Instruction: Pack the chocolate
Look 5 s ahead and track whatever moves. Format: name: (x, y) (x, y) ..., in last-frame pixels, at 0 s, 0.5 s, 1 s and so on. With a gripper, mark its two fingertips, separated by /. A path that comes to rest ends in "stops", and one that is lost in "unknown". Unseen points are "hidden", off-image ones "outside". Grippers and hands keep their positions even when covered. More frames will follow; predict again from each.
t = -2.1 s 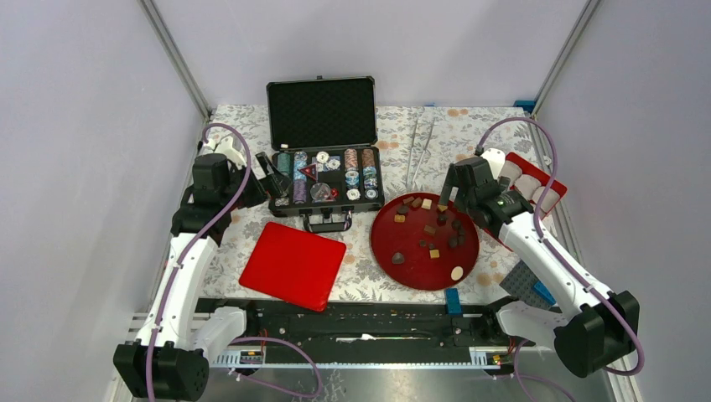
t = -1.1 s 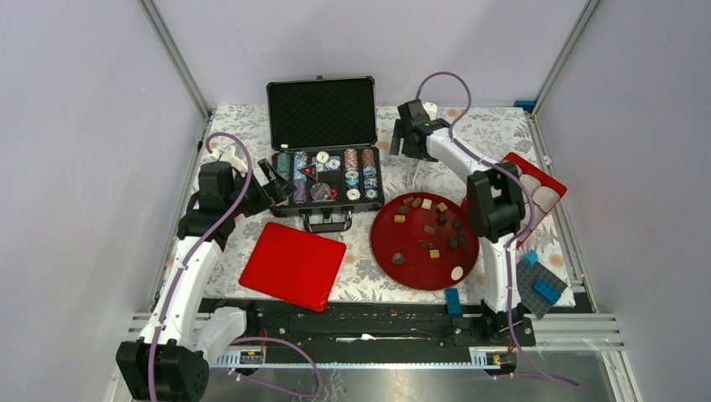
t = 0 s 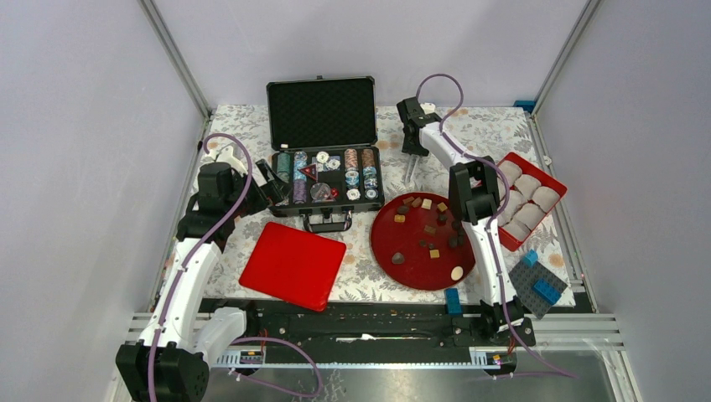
metal tongs: (416, 151) (418, 145) (436, 188) (456, 226) (463, 253) (460, 262) (444, 288) (434, 307) (433, 317) stops
blue rectangular block: (452, 301) (452, 301) (452, 301) (452, 301) (452, 301) (454, 301) (462, 300) stops
robot's right gripper: (412, 154)/(421, 155) (413, 140)/(418, 141) (428, 185)/(434, 185) (447, 236)/(459, 236) (451, 252)/(466, 253) (449, 255)/(464, 256) (445, 265)/(462, 265) (436, 273)/(456, 274) (432, 285)/(447, 288) (421, 297)/(436, 299) (430, 303)/(430, 303)

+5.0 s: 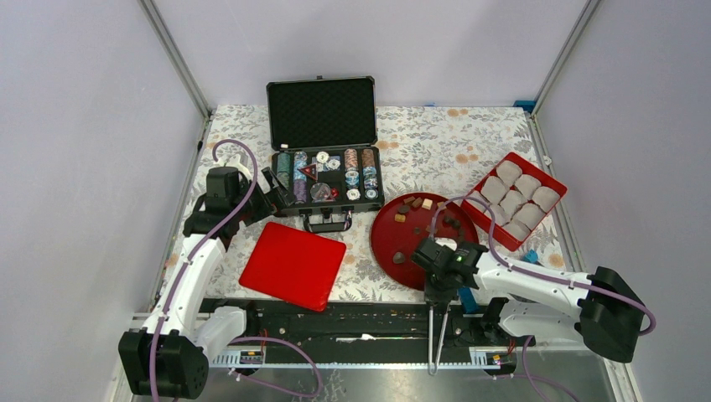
metal tongs: (437, 319) (426, 251) (431, 154) (432, 140) (431, 155) (431, 155) (431, 155) (435, 160) (443, 170) (455, 220) (457, 252)
robot's right gripper: (430, 303)/(430, 303) (422, 220)/(422, 220) (427, 132)/(427, 132) (430, 135)/(430, 135) (413, 141)/(434, 137) (420, 164)/(443, 160) (423, 160)/(440, 157) (428, 145)/(431, 145) (441, 160)/(444, 160) (451, 224)/(455, 224) (450, 255)/(458, 255)

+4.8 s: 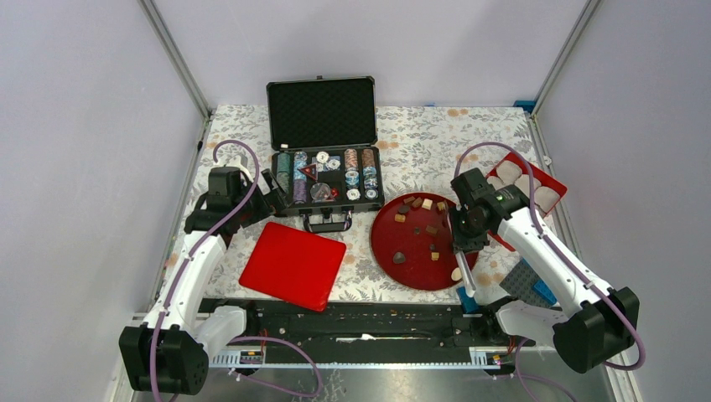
metal tongs: (459, 251) (454, 255) (455, 255) (452, 257) (446, 259) (443, 258) (444, 252) (448, 240) (481, 223) (489, 223) (486, 228)
brown square chocolate: (431, 230) (431, 230) (431, 230) (431, 230) (427, 229) (423, 227) (425, 220) (431, 203) hidden hidden hidden
robot's right gripper: (454, 252)/(459, 252) (446, 258)/(456, 258) (447, 259)/(460, 259) (445, 260)/(460, 259) (439, 263)/(453, 260) (435, 263)/(450, 260) (436, 257)/(444, 256) (442, 242)/(451, 241) (474, 220)/(484, 222) (487, 219)/(496, 222) (478, 229)/(487, 233)

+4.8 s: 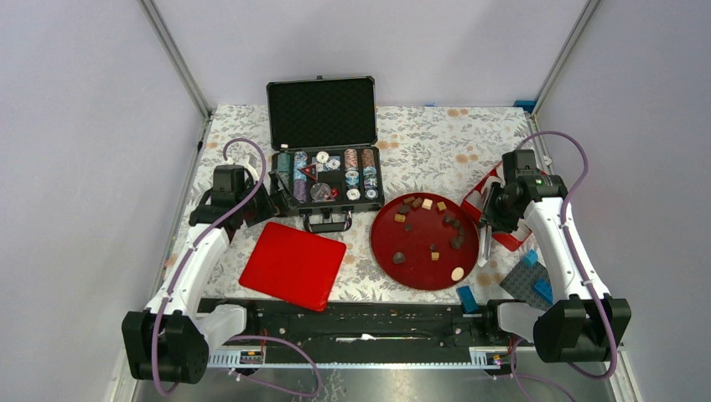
metal tongs: (487, 228) (486, 229) (488, 226) (490, 225) (483, 238) (477, 250) (472, 254) (467, 257) (465, 258) (463, 246) (479, 220)
dark oval chocolate: (454, 243) (454, 243) (454, 243) (454, 243) (454, 243) (454, 243) (454, 243) (454, 243) (454, 241) (451, 226) hidden
robot's right gripper: (480, 226)/(489, 230) (478, 230)/(487, 234) (477, 231)/(489, 236) (483, 228)/(494, 233) (474, 231)/(484, 234) (469, 253)/(481, 255) (462, 256)/(476, 258) (456, 258)/(470, 260) (455, 257)/(468, 259) (457, 256)/(467, 257) (462, 218)/(472, 220)

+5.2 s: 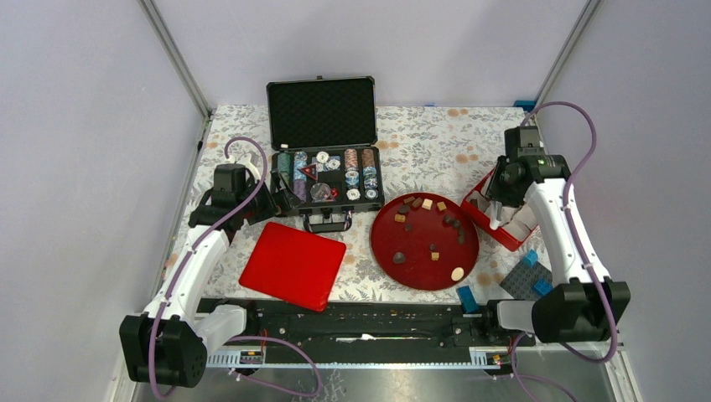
metal tongs: (495, 205) (498, 209) (497, 209) (497, 208) (498, 206) (498, 205) (504, 201) (481, 223) (471, 254) (466, 260) (460, 263)
robot's right gripper: (491, 199)/(501, 203) (496, 203)/(506, 206) (493, 204)/(502, 207) (492, 204)/(501, 207) (491, 204)/(502, 207) (490, 203)/(503, 208) (500, 196)/(506, 199) (472, 221)/(478, 222) (459, 256)/(467, 257) (454, 263)/(467, 263) (449, 267)/(463, 266)

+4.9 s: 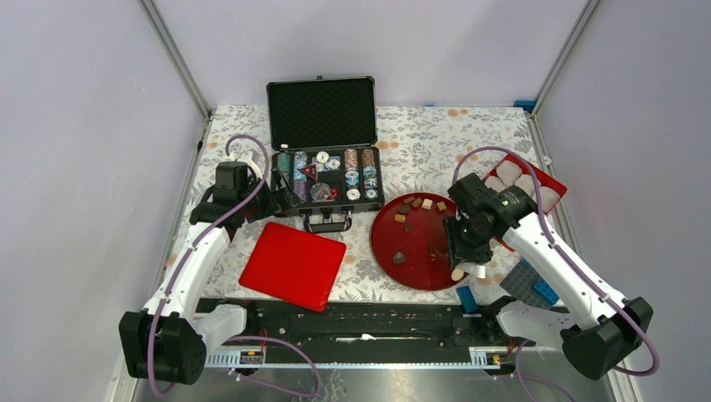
metal tongs: (460, 263) (457, 263) (474, 234) (499, 198) (513, 178) (512, 178) (511, 178) (492, 196) (479, 227) (474, 244) (474, 247)
caramel square chocolate: (434, 255) (434, 255) hidden hidden hidden hidden hidden hidden (512, 178) stops
robot's right gripper: (450, 267)/(464, 267) (448, 263)/(459, 263) (461, 229)/(472, 229) (495, 185)/(505, 188) (509, 180)/(518, 183) (507, 175)/(516, 179) (505, 176)/(516, 180) (497, 174)/(505, 176) (465, 240)/(475, 242) (466, 249)/(478, 252) (466, 251)/(479, 254)

